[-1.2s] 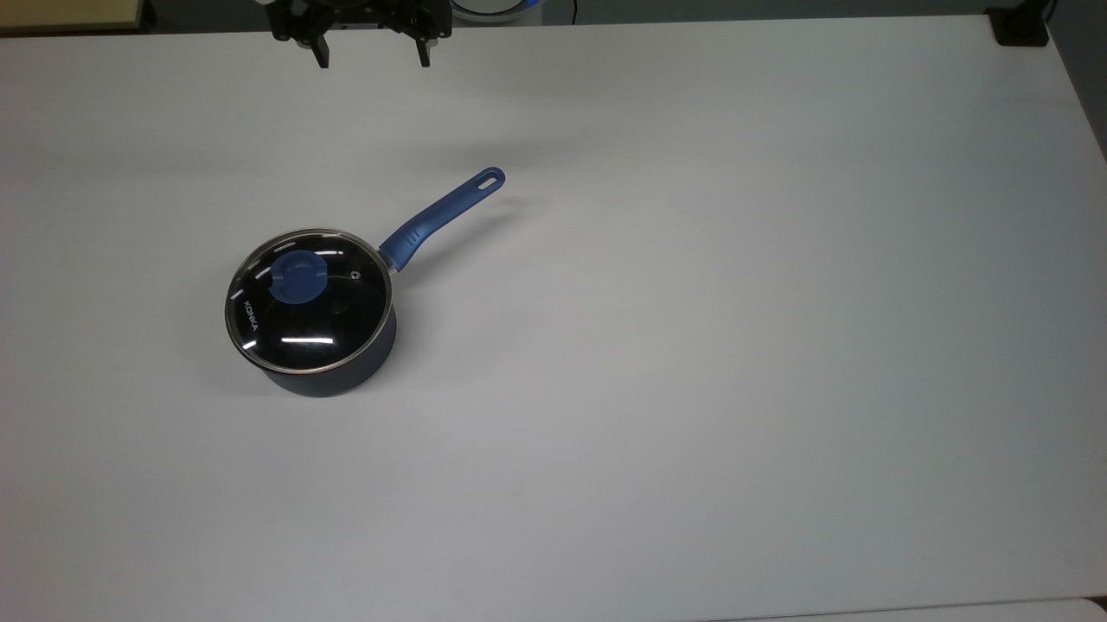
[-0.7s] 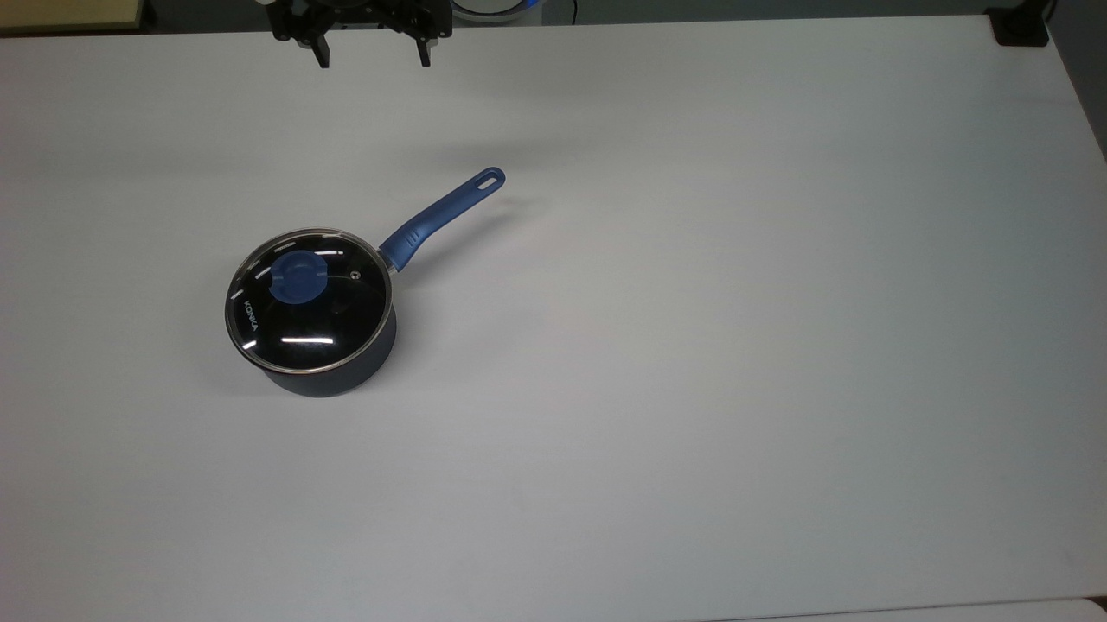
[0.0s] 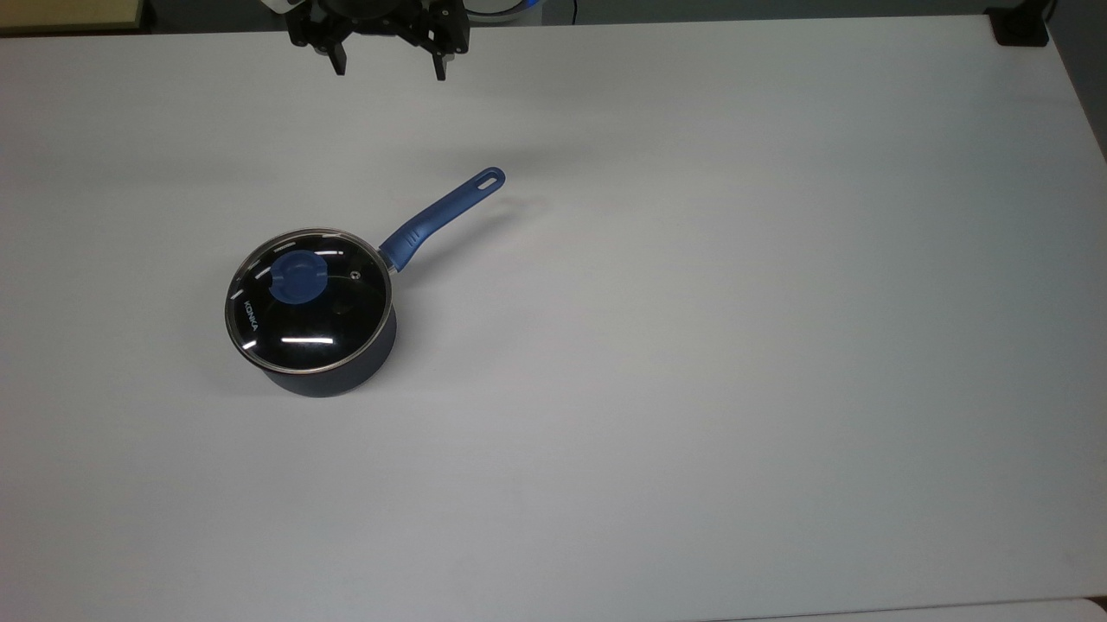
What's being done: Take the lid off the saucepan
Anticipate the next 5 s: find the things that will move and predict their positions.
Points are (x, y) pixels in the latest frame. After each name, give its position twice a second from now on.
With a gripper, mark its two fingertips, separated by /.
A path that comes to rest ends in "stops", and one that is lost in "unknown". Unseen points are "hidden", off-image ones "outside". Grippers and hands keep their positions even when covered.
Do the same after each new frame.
gripper: (347, 67)/(437, 72) (344, 79)/(436, 86) (344, 90)/(436, 98) (351, 91)/(443, 101) (353, 104)/(442, 116) (279, 142)/(370, 151) (233, 205)/(323, 200) (239, 259)/(327, 256) (243, 281)/(328, 282) (267, 288)/(322, 289) (266, 287)/(321, 289)

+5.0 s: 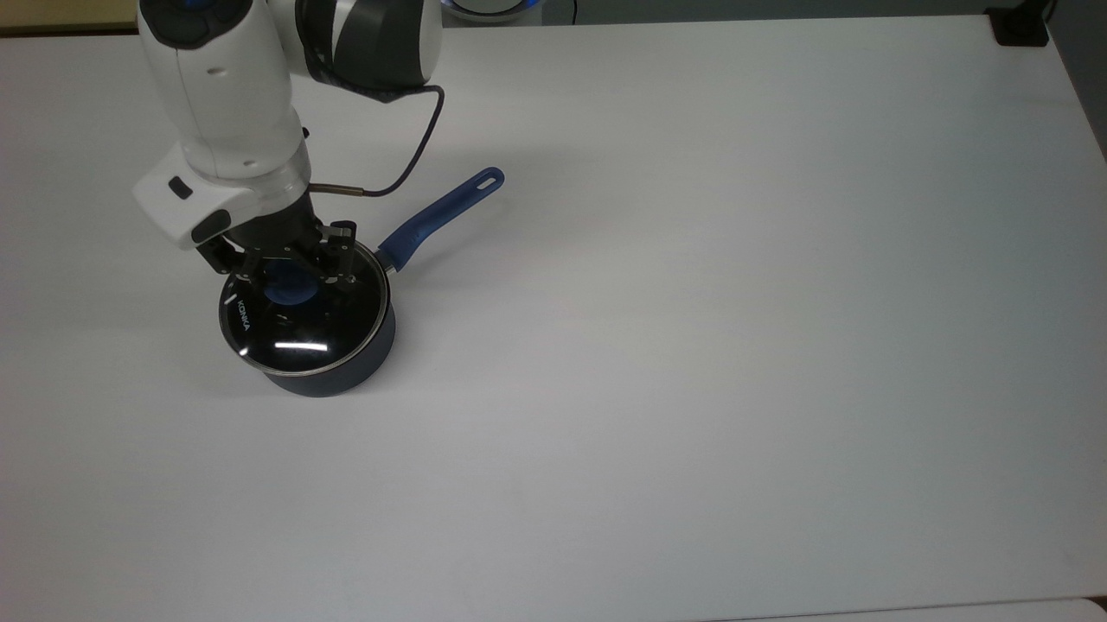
glass lid with blue knob: (303, 302) (303, 285) (456, 271) (584, 267) (598, 285) (598, 301) stops
gripper: (266, 287)/(321, 289) (260, 263)/(319, 265) (416, 251)/(476, 250) (555, 246)/(613, 245) (576, 273)/(627, 272) (577, 289)/(625, 289) (581, 294)/(629, 293) (578, 294)/(629, 293) (564, 290)/(640, 290) (499, 207)/(585, 213) (395, 103)/(489, 106)

